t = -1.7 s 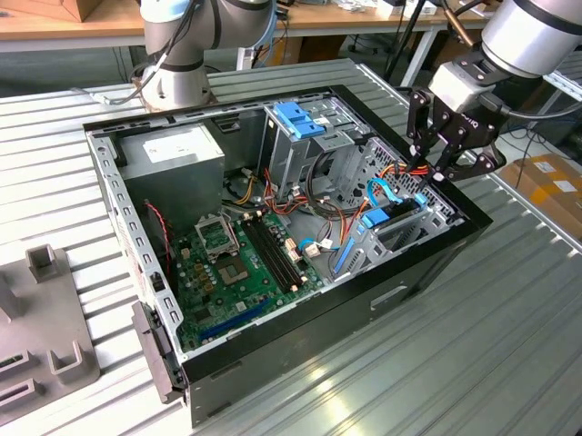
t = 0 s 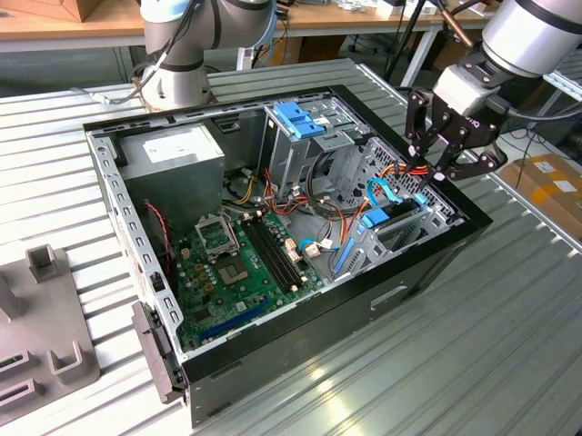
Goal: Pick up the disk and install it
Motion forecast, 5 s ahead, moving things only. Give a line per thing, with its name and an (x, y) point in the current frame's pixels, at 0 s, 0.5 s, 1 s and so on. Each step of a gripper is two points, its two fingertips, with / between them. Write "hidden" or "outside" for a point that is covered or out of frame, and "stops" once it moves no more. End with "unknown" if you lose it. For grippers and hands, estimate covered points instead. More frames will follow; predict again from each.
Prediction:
gripper: (411, 168)/(425, 181) (411, 168)/(425, 181) (411, 168)/(425, 181) (411, 167)/(425, 180) (410, 166)/(425, 179) (407, 162)/(422, 175) (408, 159)/(422, 172) (412, 157)/(427, 169) (422, 154)/(436, 166) stops

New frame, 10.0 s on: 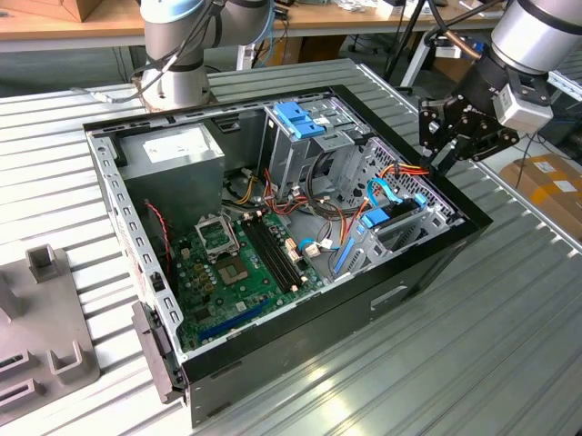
gripper: (424, 164)/(441, 168) (425, 164)/(440, 168) (429, 165)/(436, 167) (431, 165)/(435, 166) (435, 158)/(440, 160) (435, 158)/(440, 159) (428, 160)/(433, 162) (419, 163)/(424, 165) stops

